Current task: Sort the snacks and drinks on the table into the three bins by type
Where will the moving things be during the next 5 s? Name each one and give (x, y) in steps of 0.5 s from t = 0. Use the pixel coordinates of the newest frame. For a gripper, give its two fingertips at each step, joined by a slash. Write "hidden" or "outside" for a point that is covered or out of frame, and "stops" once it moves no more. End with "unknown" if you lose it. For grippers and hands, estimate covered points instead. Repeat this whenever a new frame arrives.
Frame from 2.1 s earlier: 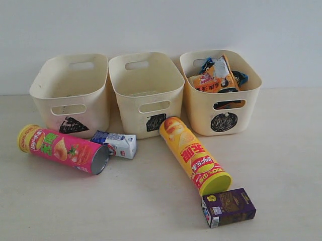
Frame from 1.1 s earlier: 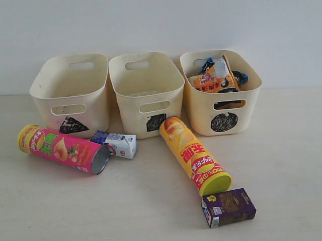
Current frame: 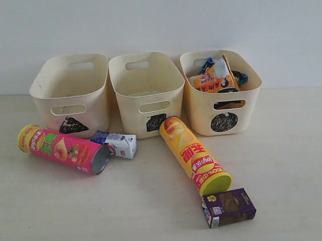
pink chips can: (63, 150) (63, 150) (63, 150) (63, 150) (63, 150) (63, 150) (63, 150) (63, 150) (61, 153) (55, 160) (38, 167)
robot's left gripper: outside outside outside (7, 134)/(9, 135) (15, 154)/(43, 150) (29, 142)/(70, 128) (38, 136)/(80, 122) (25, 145)/(66, 123) (36, 161)/(75, 141) (39, 165)/(70, 151) (29, 172)/(59, 155)

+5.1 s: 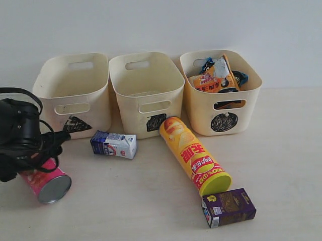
pink chips can: (34, 168) (7, 141) (16, 51) (56, 22) (57, 24) (50, 49) (59, 60) (75, 92) (87, 99) stops
robot's left gripper: (19, 171)/(50, 155) outside/(20, 128) outside/(35, 38) (45, 10)/(76, 14) (49, 19)/(73, 16) (40, 48)/(66, 47) (50, 60)/(75, 59) (48, 60)/(78, 58) outside outside outside/(0, 48)

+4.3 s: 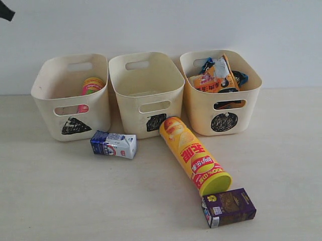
yellow chips can: (195, 156) (195, 156) (195, 156) (195, 156) (195, 156) (195, 156) (192, 160) (187, 163) (178, 161) (172, 163) (145, 116)
robot's left gripper: outside outside (40, 69)/(43, 69) (117, 86)/(130, 88) (168, 130)/(216, 133) (170, 138)/(214, 139) (166, 152)/(209, 153) (170, 155)/(201, 155) (165, 149)/(195, 153) (165, 149)/(196, 160) (154, 124)/(187, 140)

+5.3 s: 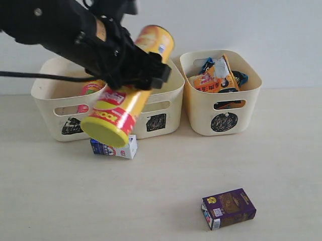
yellow chips can: (128, 87) (65, 35) (54, 31) (68, 50) (65, 69) (69, 90) stops
robot's left gripper: (128, 74)/(163, 84) (56, 25)/(90, 26) (43, 23)/(73, 22) (59, 46)/(85, 49) (57, 56)/(86, 63) (50, 39)/(61, 41) (47, 47)/(49, 48) (96, 88)/(96, 90) (160, 122)/(160, 124) (210, 161)/(221, 195) (229, 176)/(252, 228)

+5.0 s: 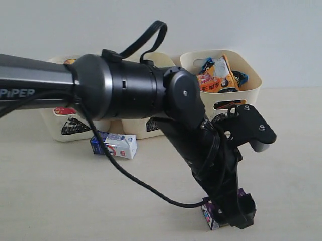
purple drink carton: (228, 209) (228, 209) (228, 205) (206, 126) (181, 90) (156, 68) (143, 65) (146, 87) (150, 109) (150, 113) (150, 113)
robot's left gripper: (229, 176)/(252, 228) (227, 185)/(247, 232) (224, 199)/(235, 230) (216, 134)/(225, 155) (145, 73)/(155, 87) (131, 52)/(142, 66) (139, 58)/(150, 71) (133, 53)/(157, 76) (116, 54)/(125, 70) (105, 104)/(105, 106) (103, 129)/(98, 147)

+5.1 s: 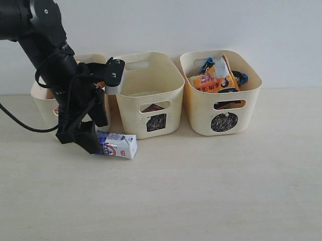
blue and white milk carton: (114, 145) (114, 145) (114, 144) (113, 146) (110, 146) (115, 110) (128, 63) (131, 60) (134, 77) (139, 100) (139, 100)
robot's left gripper: (105, 127)/(98, 151) (114, 133)/(106, 165) (118, 128)/(113, 160) (122, 134)/(117, 165) (110, 151)/(105, 167) (111, 108)/(109, 126) (124, 44)/(133, 62) (126, 55)/(135, 70) (120, 44)/(138, 70) (125, 43)/(131, 51) (88, 57)/(90, 58)

